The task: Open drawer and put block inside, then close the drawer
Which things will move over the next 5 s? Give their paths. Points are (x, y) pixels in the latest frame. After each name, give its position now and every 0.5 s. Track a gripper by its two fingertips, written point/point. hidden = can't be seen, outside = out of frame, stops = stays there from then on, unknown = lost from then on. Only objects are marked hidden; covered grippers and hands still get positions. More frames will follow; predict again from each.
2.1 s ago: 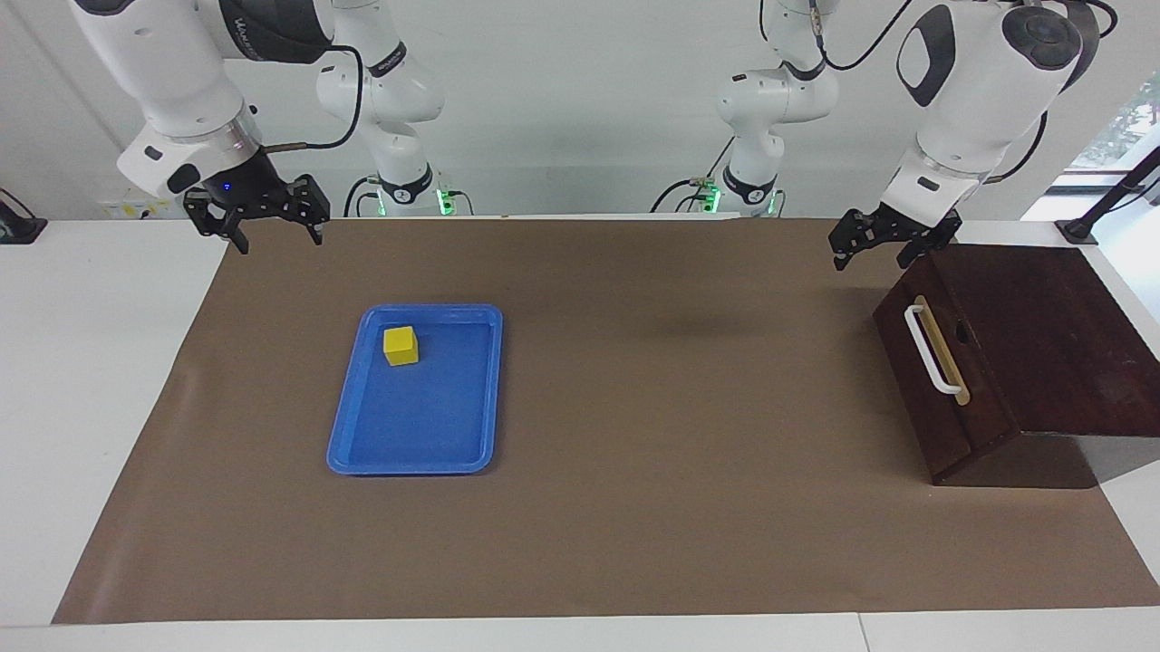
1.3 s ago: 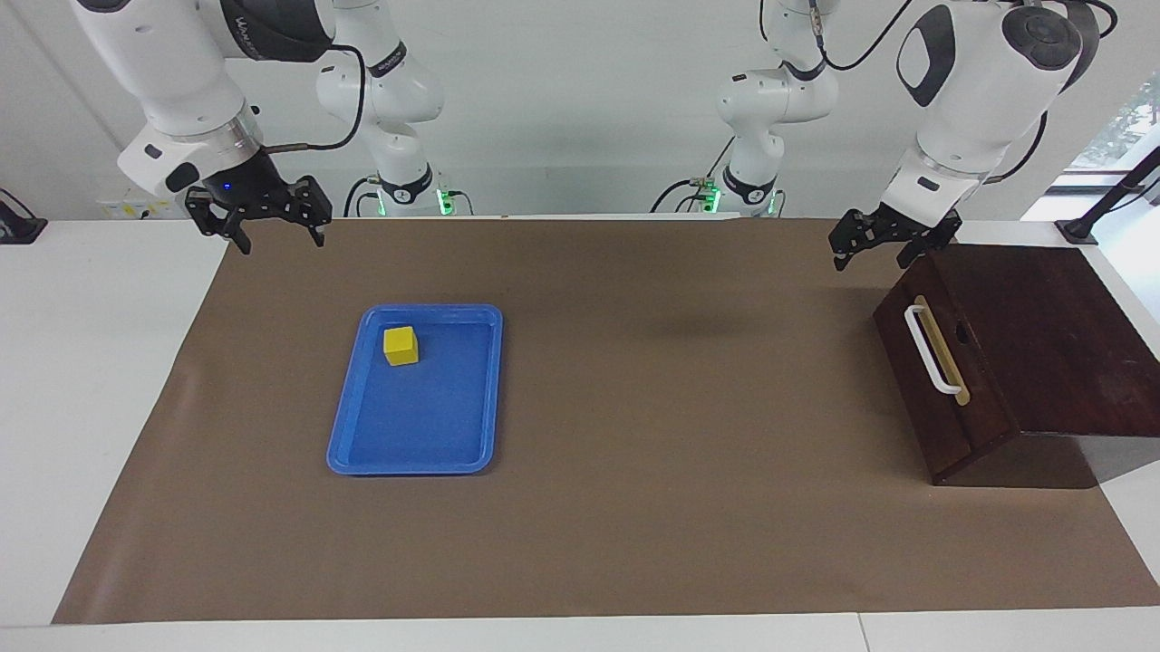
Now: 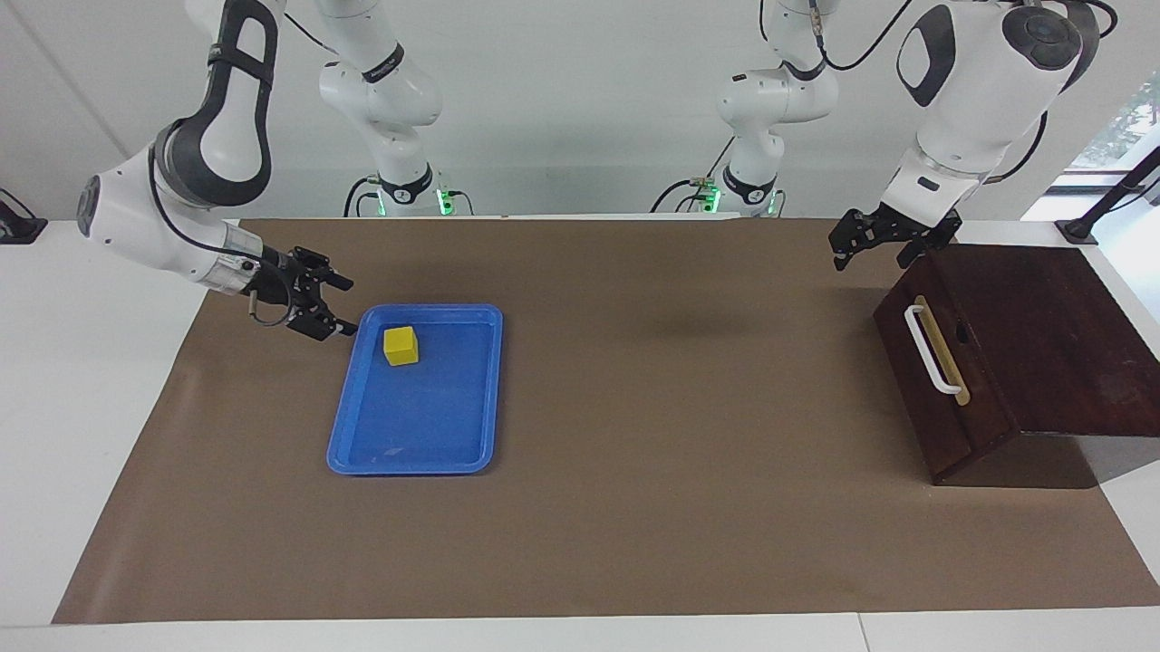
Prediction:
yellow block: (401, 344) (401, 344) (401, 344) (401, 344) (401, 344) (401, 344) (401, 346) (400, 351) (401, 342) (411, 317) (418, 302)
wooden drawer with white handle: (999, 353) (999, 353) (999, 353) (999, 353) (999, 353) (999, 353) (999, 353) (999, 353) (990, 353) (963, 354) (931, 355)
robot's left gripper: (842, 265)/(900, 263) (842, 265)/(900, 263) (842, 265)/(900, 263) (842, 265)/(900, 263) (832, 258)/(891, 257) (832, 286)/(895, 280) (867, 348)/(929, 339) (893, 369)/(954, 361) (877, 374)/(937, 369) (835, 377)/(894, 376) (805, 373)/(863, 374)
robot's right gripper: (352, 289)/(356, 331) (376, 311)/(378, 354) (385, 330)/(387, 370) (391, 332)/(394, 371) (395, 330)/(399, 369) (396, 330)/(400, 368) (395, 330)/(399, 368) (398, 343)/(400, 365) (390, 338)/(392, 363) (407, 300)/(410, 326) (412, 290)/(416, 317)

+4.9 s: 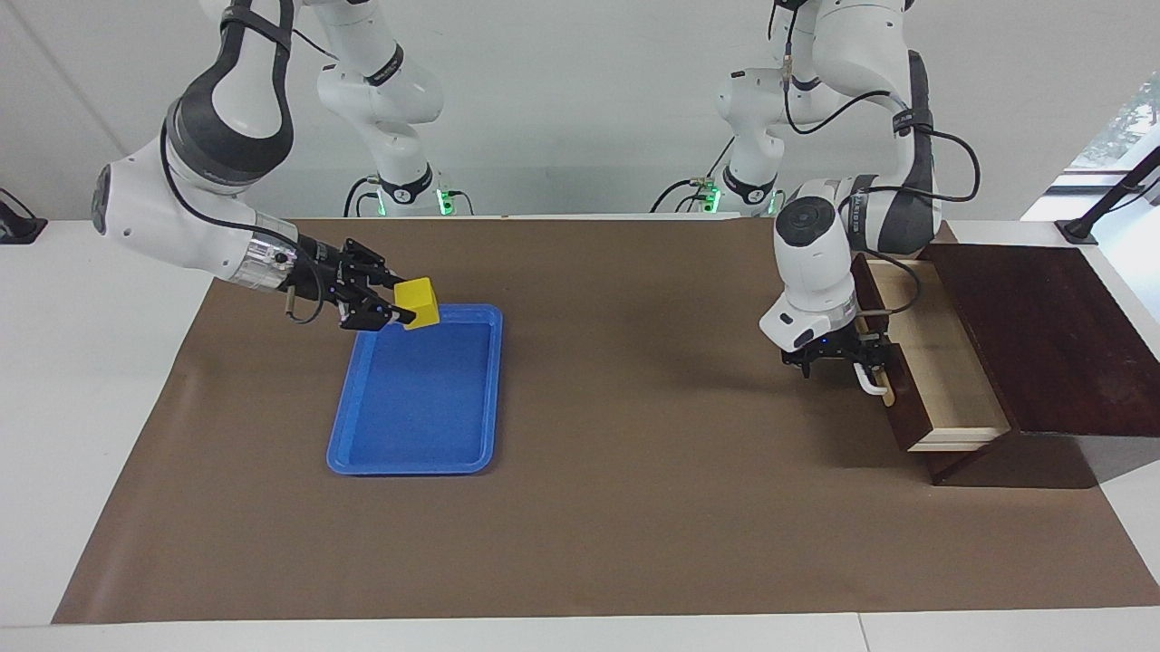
yellow block: (417, 302) (422, 301) (422, 301) (427, 299) (482, 298) (577, 292) (614, 287) (623, 285) (626, 284) (630, 282) (640, 275)
robot's left gripper: (811, 373)/(868, 375) (797, 371)/(853, 373) (794, 360)/(853, 361) (745, 322)/(806, 314) (664, 327)/(696, 289) (676, 328)/(670, 279) stops
robot's right gripper: (411, 291)/(414, 317) (417, 289)/(420, 316) (417, 289)/(421, 316) (422, 288)/(427, 314) (485, 288)/(488, 316) (576, 278)/(580, 305) (613, 272)/(616, 299) (620, 269)/(622, 297) (620, 271)/(623, 298) (624, 268)/(627, 296) (635, 260)/(638, 288)

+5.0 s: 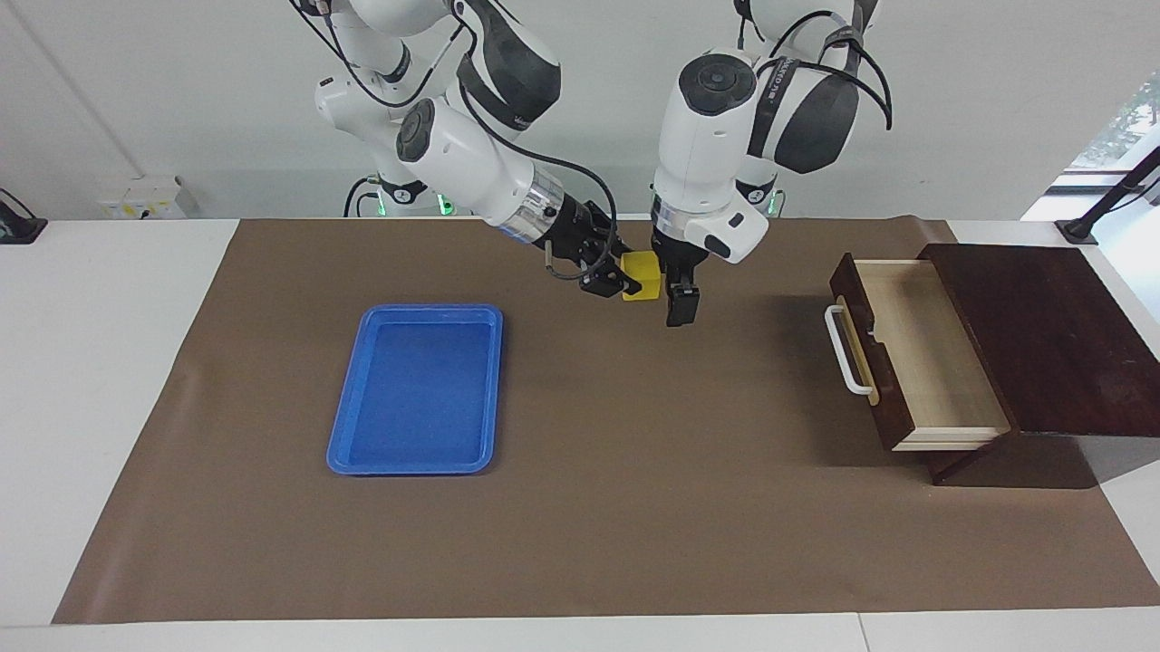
yellow block: (640, 275) (642, 274) (642, 273) (642, 273) (642, 273) (640, 275) (641, 276) (655, 283) (742, 304) (882, 320) (932, 328)
robot's left gripper: (675, 324)/(665, 274) (676, 324)/(666, 275) (676, 324)/(666, 275) (671, 318)/(662, 269) (660, 308)/(652, 259) (656, 300)/(652, 272) (657, 301)/(652, 272) (664, 306)/(660, 278) (757, 330)/(751, 300) (904, 344)/(898, 313) (946, 351)/(939, 324)
robot's right gripper: (634, 261)/(637, 288) (636, 259)/(639, 287) (636, 259)/(640, 287) (635, 259)/(639, 287) (636, 259)/(639, 287) (635, 261)/(639, 289) (636, 261)/(639, 289) (635, 243)/(639, 292) (619, 254)/(618, 305) (497, 299)/(495, 350) (419, 302)/(452, 332)

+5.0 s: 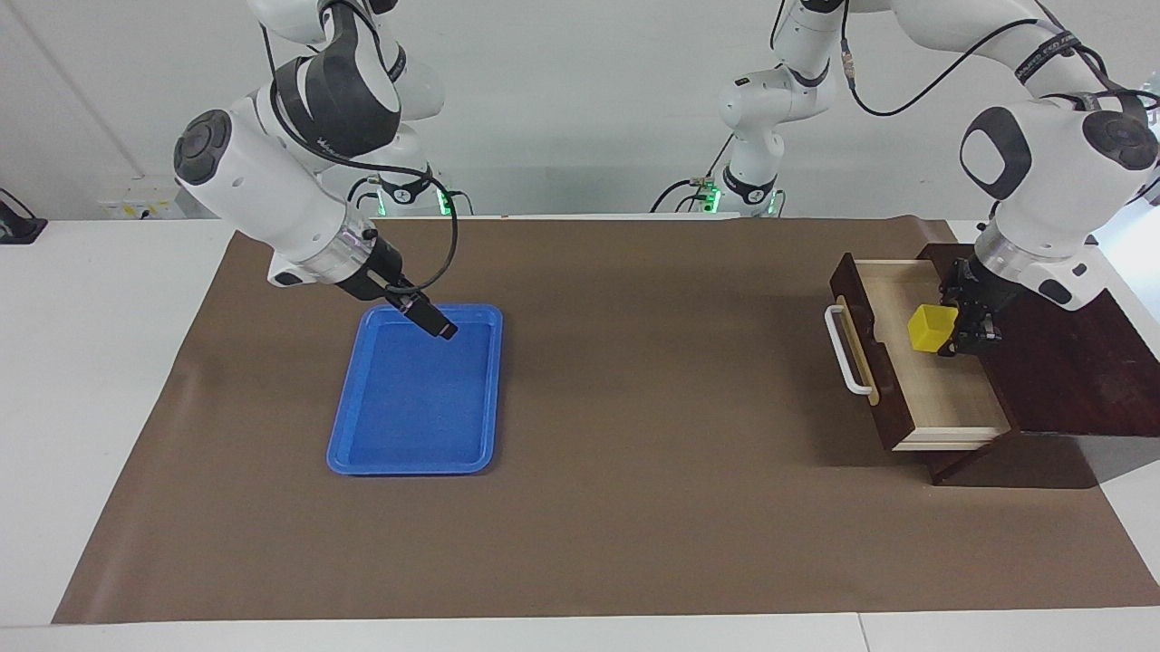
yellow block: (933, 328) (914, 335) (903, 339) (897, 339) (898, 340) (899, 340) (899, 340) (900, 340) (918, 339) hidden hidden
wooden drawer with white handle: (919, 355) (919, 355) (919, 355) (919, 355) (919, 355) (919, 355) (919, 355) (919, 355) (936, 354) (982, 353) (999, 353)
robot's left gripper: (947, 351)/(940, 323) (927, 358)/(922, 331) (914, 360)/(906, 333) (906, 360)/(897, 333) (912, 363)/(900, 329) (924, 348)/(908, 301) (836, 345)/(831, 298) (846, 359)/(839, 312) (881, 365)/(870, 319) (942, 361)/(930, 317) (961, 356)/(947, 313)
robot's right gripper: (422, 302)/(453, 333) (340, 299)/(396, 306) (276, 253)/(343, 249) (277, 222)/(341, 219) (274, 252)/(337, 249) (263, 242)/(329, 239) stops

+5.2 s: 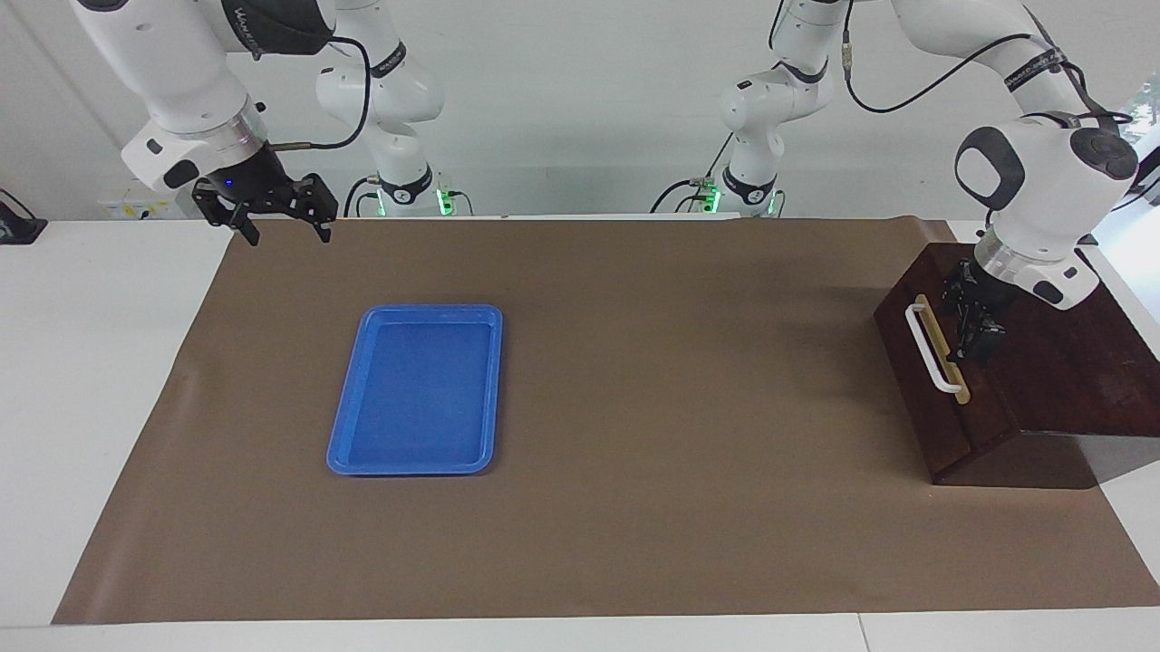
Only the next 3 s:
robot's left gripper: (956, 357)/(945, 313) (895, 357)/(899, 316) (837, 347)/(873, 319) (825, 292)/(884, 286) (842, 242)/(901, 237) (857, 249)/(915, 243) (852, 265)/(911, 260)

